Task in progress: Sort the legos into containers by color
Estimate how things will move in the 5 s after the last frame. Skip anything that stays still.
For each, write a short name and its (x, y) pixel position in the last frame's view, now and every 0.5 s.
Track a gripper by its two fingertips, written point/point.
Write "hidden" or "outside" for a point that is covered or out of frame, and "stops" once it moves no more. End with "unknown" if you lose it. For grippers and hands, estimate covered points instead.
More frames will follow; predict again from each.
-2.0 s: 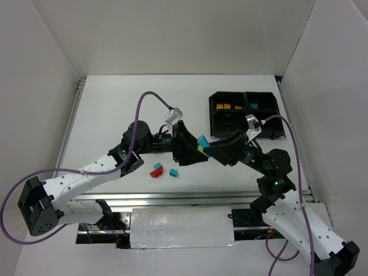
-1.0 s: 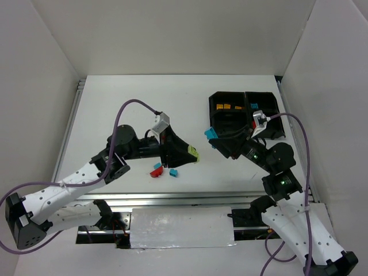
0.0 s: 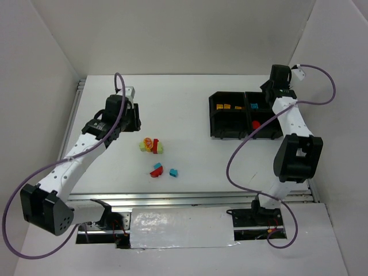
long blue brick: hidden (261, 91) (258, 96) (258, 96) (258, 92) (261, 87) (263, 83) (263, 89) (262, 95) (261, 103) (265, 106)
lime green brick: hidden hidden hidden hidden hidden hidden (133, 90) (137, 86) (139, 86) (141, 87) (157, 92)
robot's left gripper: (131, 123)/(141, 123) (126, 122)/(135, 121) (125, 125)/(134, 125) (125, 124)/(134, 124) (118, 93)/(127, 91) (124, 101)/(132, 98) (129, 91)/(136, 88) (133, 83)/(141, 81) (133, 85)/(142, 84) (133, 84)/(141, 82) (154, 89)/(162, 89)
robot's right gripper: (268, 86)/(272, 92) (263, 85)/(267, 90) (258, 96)/(262, 101) (257, 95)/(262, 100) (257, 88)/(261, 93) (261, 87)/(264, 92) (265, 74)/(267, 80) (262, 85)/(264, 91) (263, 90)/(265, 96) (261, 86)/(268, 101) (261, 71)/(269, 87)

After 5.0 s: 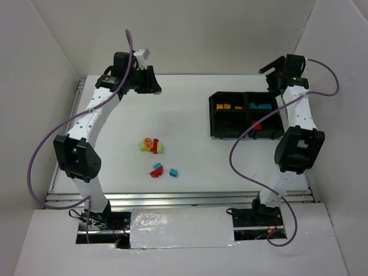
lime green brick: (157, 92) (201, 106) (222, 115) (222, 125) (223, 130) hidden hidden hidden hidden (223, 130) (223, 130)
robot's left gripper: (155, 89)/(162, 89) (199, 103)/(204, 103) (220, 111)/(225, 112) (223, 116)/(234, 117) (193, 86)/(207, 84) (125, 129)/(145, 125) (111, 143)/(133, 140) stops
robot's right gripper: (261, 71)/(269, 87) (261, 94)/(270, 113) (258, 113)/(268, 132) (258, 120)/(269, 138) (246, 117)/(261, 131) (186, 158)/(206, 157) (176, 175)/(189, 164) (166, 173)/(174, 163) (174, 176)/(177, 173) (208, 104)/(213, 105) (258, 96)/(262, 99)

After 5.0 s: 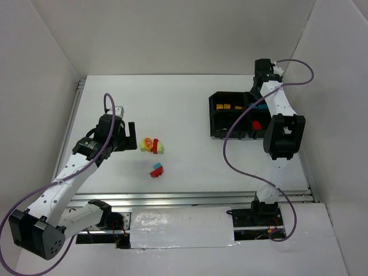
small blue brick: (158, 166) (158, 166) (158, 166) (158, 166) hidden hidden hidden hidden hidden hidden (208, 123)
red curved brick: (157, 172) (157, 172) (157, 172) (157, 172) (158, 172) (160, 171) (170, 160) (178, 142) (176, 141) (176, 142) (169, 141)
robot's left gripper: (114, 143)/(135, 142) (116, 143)/(137, 142) (94, 145)/(115, 136) (89, 143)/(110, 133) (95, 142)/(116, 133) (97, 142)/(118, 134) (118, 139)/(138, 137) (152, 140)/(164, 144) (164, 138)/(176, 142) (170, 137)/(175, 139) (163, 136)/(169, 138)
robot's right gripper: (258, 96)/(262, 99) (259, 91)/(274, 100) (171, 124)/(190, 122) (155, 167)/(168, 160) (154, 169)/(164, 163) (155, 168)/(161, 165) (170, 155)/(177, 154) (180, 134)/(187, 137) (178, 133)/(185, 136) (175, 132)/(181, 135) (204, 121)/(210, 124)

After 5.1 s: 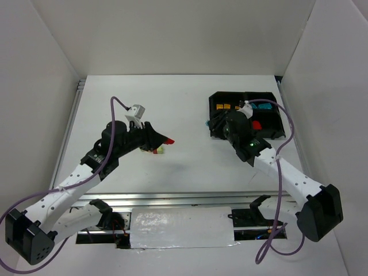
small blue brick: (208, 123) hidden hidden (256, 107) stops
red curved brick: (167, 140) (159, 142) (157, 148) (169, 141) (197, 134) (202, 136) (202, 130) hidden hidden (266, 123) (268, 124)
robot's left gripper: (161, 136)/(167, 137) (152, 139)/(159, 141) (151, 145)/(158, 147) (164, 134)/(170, 136) (198, 126)/(201, 127) (198, 128)/(200, 131) (196, 131)/(199, 134) (157, 123)/(175, 121) (140, 140)/(160, 138) (134, 142)/(154, 140) (117, 146)/(137, 139)
robot's right gripper: (209, 121)/(215, 125) (249, 105)/(255, 110) (261, 88)/(272, 97) (249, 100)/(262, 112) (206, 140)/(210, 141) (196, 144)/(196, 140) (194, 141)/(194, 138) (242, 117)/(246, 122) (265, 113)/(269, 119) (264, 107)/(274, 119) (190, 110)/(209, 114)

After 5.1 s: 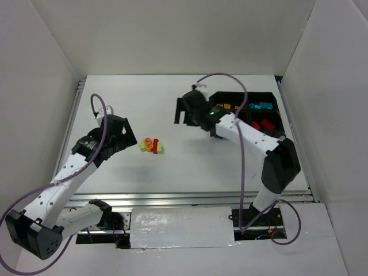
long red brick: (155, 146) (155, 146) (155, 146) hidden (165, 143) (167, 141) (167, 141) hidden (169, 143) stops
lime green rounded brick: (160, 148) (160, 148) (160, 148) hidden hidden hidden hidden (176, 142) (176, 145) (175, 146) (179, 145)
robot's left gripper: (112, 146)/(132, 138) (104, 145)/(125, 138) (107, 145)/(128, 140) (109, 144)/(130, 139) (142, 137)/(157, 131) (160, 138)/(170, 131) (165, 136)/(169, 133) (166, 132)/(170, 131) (168, 136)/(169, 139) stops
robot's right gripper: (178, 118)/(198, 120) (152, 147)/(170, 145) (153, 148)/(169, 146) (156, 149)/(165, 147) (168, 146)/(177, 144) (166, 145)/(176, 143) (167, 144)/(177, 142) (172, 139)/(186, 134) (181, 140)/(185, 132) (174, 149)/(175, 141) (173, 146)/(174, 143)

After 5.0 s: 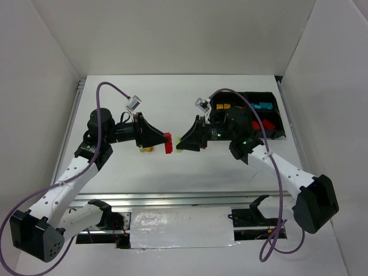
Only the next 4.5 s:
long red brick: (168, 143) (153, 142) (134, 144) (133, 145) (133, 145) (134, 145) (134, 145) (133, 145) (128, 146) (125, 148)
lime green rounded brick: (179, 145) (203, 133) (230, 125) (231, 124) (230, 125) (229, 125) (227, 125) (221, 124) (229, 123) (233, 122)
robot's left gripper: (166, 136)/(168, 139) (155, 134)/(159, 137) (129, 139)/(137, 140) (129, 140)/(136, 141) (129, 140)/(136, 141) (129, 140)/(136, 141) (129, 140)/(137, 141) (129, 140)/(136, 141) (121, 141)/(129, 141) (117, 143)/(126, 142)
robot's right gripper: (177, 145)/(178, 142) (207, 115)/(213, 116) (228, 120)/(235, 123) (230, 120)/(237, 122) (229, 121)/(235, 123) (228, 121)/(235, 123) (225, 121)/(232, 123) (218, 122)/(224, 124) (228, 118)/(235, 120) (234, 114)/(241, 116)

